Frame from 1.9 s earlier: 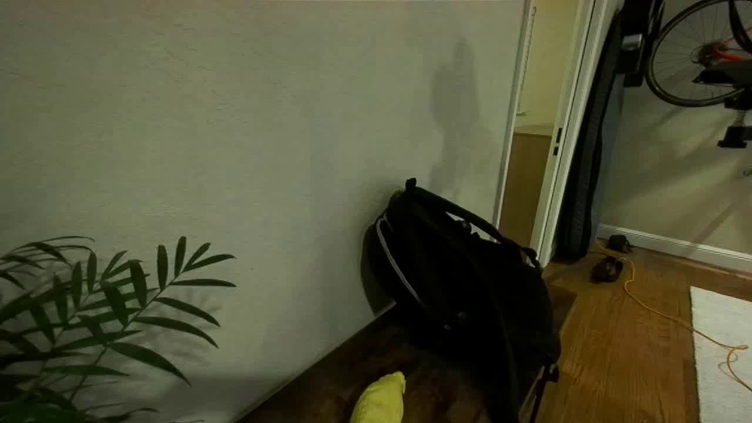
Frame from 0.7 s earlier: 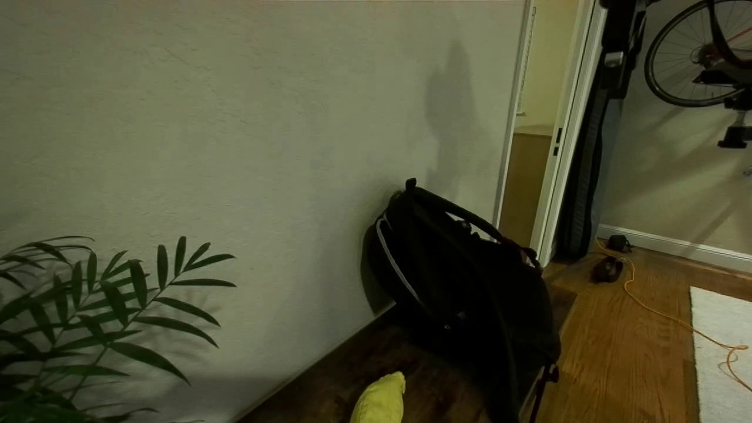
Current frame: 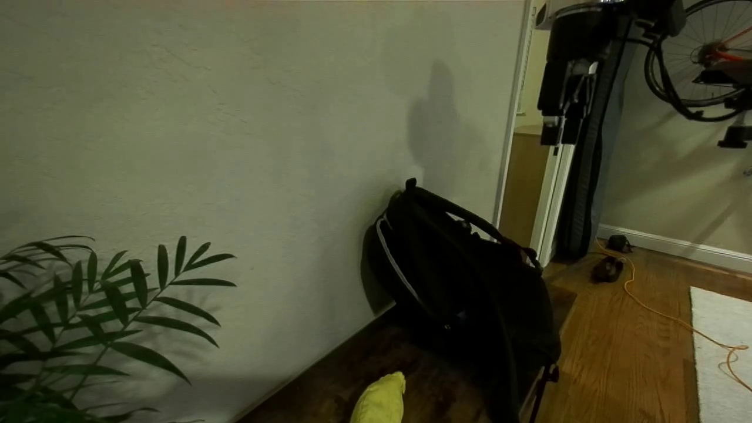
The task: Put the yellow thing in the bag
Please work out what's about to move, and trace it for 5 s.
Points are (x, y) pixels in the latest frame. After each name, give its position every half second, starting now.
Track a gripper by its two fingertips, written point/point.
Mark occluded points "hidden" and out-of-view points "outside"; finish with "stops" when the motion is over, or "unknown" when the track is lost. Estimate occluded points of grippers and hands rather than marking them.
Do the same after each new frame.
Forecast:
gripper: (567, 143)/(549, 145) (566, 147)/(548, 149) (544, 174)/(517, 179) (519, 215)/(481, 223) (515, 227)/(475, 236) (511, 235)/(471, 245) (487, 268)/(437, 275) (463, 300)/(409, 305) (458, 303)/(404, 307) (453, 311)/(400, 315) (439, 338)/(387, 340)

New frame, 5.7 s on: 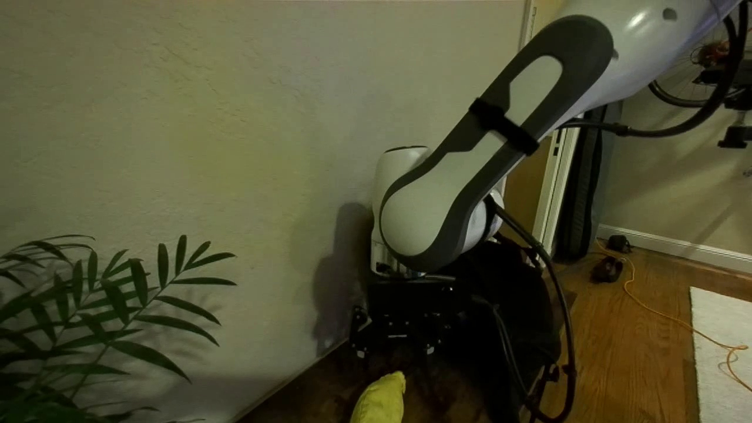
yellow fabric pouch: (377, 410) (377, 410) (377, 410) (377, 410) (377, 410) (375, 410) (365, 410) (358, 411) stops
gripper: (420, 364)/(369, 368) (411, 390)/(360, 395) (409, 410)/(357, 416) (410, 415)/(358, 422) (400, 421)/outside (390, 422)/outside (377, 419)/(366, 421) (367, 385)/(356, 387) (384, 367)/(357, 372) (403, 366)/(353, 375) (412, 386)/(361, 394)

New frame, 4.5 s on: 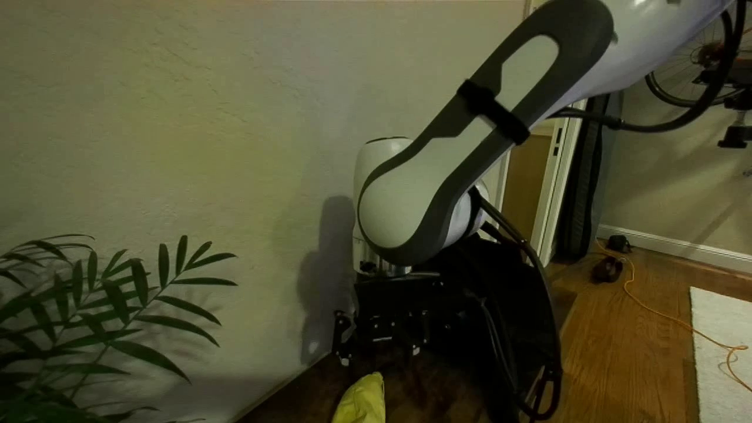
gripper: (405, 367)/(353, 376) (412, 387)/(361, 395) (396, 394)/(345, 402) (397, 417)/outside (387, 422)/outside (376, 404)/(324, 412) (379, 405)/(327, 414) (387, 412)/outside (389, 419)/outside (382, 418)/outside (379, 422)/outside

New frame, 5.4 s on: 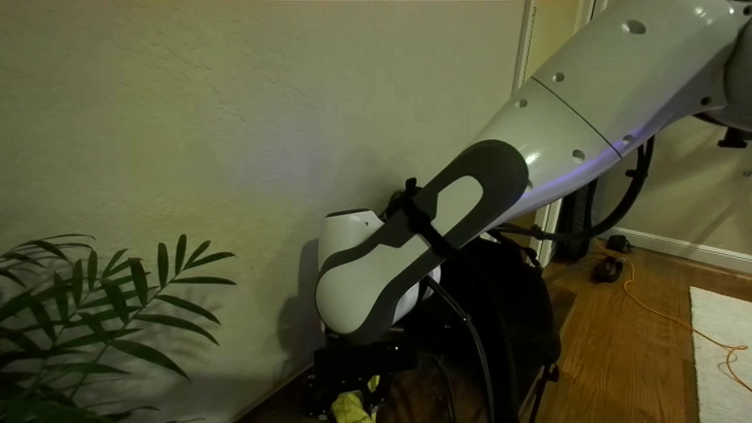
yellow fabric pouch: (354, 414) (353, 413) (351, 410) (347, 404) (350, 385) (359, 344) (372, 302) (392, 276) (414, 260) (426, 256) (430, 254)
black backpack: (469, 286) (469, 286) (469, 286) (469, 286) (469, 286) (469, 286) (469, 286) (469, 286) (471, 285) (478, 282) (483, 280)
gripper: outside (361, 422)/outside (360, 417)/(345, 420) (358, 399)/(343, 403) (358, 367)/(343, 371) (367, 313)/(353, 317) (377, 275)/(364, 279) (394, 250)/(386, 253) (416, 235)/(408, 238) (429, 232)/(421, 236) (432, 232)/(425, 235)

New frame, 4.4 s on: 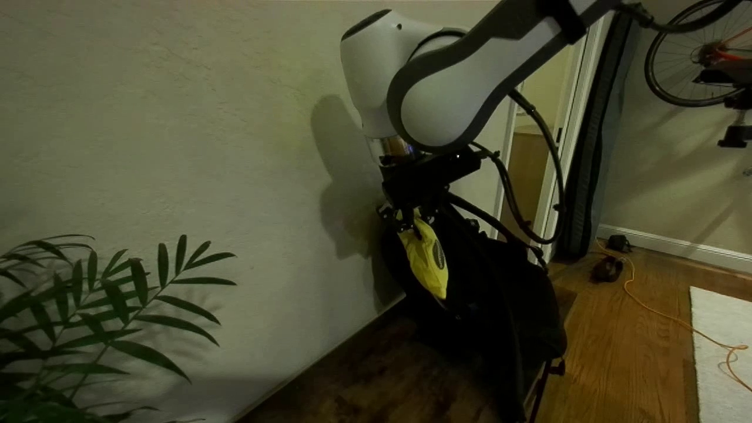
yellow fabric pouch: (425, 256) (430, 253) (430, 261) (434, 260) (429, 250) (423, 238) (423, 229) (428, 227) hidden hidden hidden
black backpack: (477, 283) (483, 280) (483, 280) (486, 279) (486, 277) (485, 275) (486, 274) (488, 274) stops
gripper: (426, 233)/(419, 236) (433, 230)/(425, 234) (434, 241)/(426, 243) (439, 242)/(433, 243) (435, 230)/(429, 232) (425, 217)/(420, 219) (422, 202)/(417, 205) (432, 205)/(427, 208) (442, 217)/(437, 221) (444, 222)/(439, 225) (447, 219)/(427, 232)

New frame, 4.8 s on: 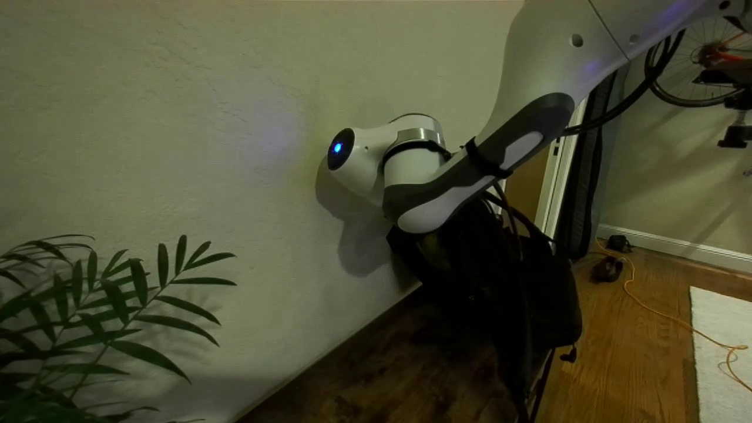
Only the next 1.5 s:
gripper: (447, 220)/(433, 229) (441, 219)/(411, 237) (421, 225)/(383, 244) (411, 228)/(369, 250)

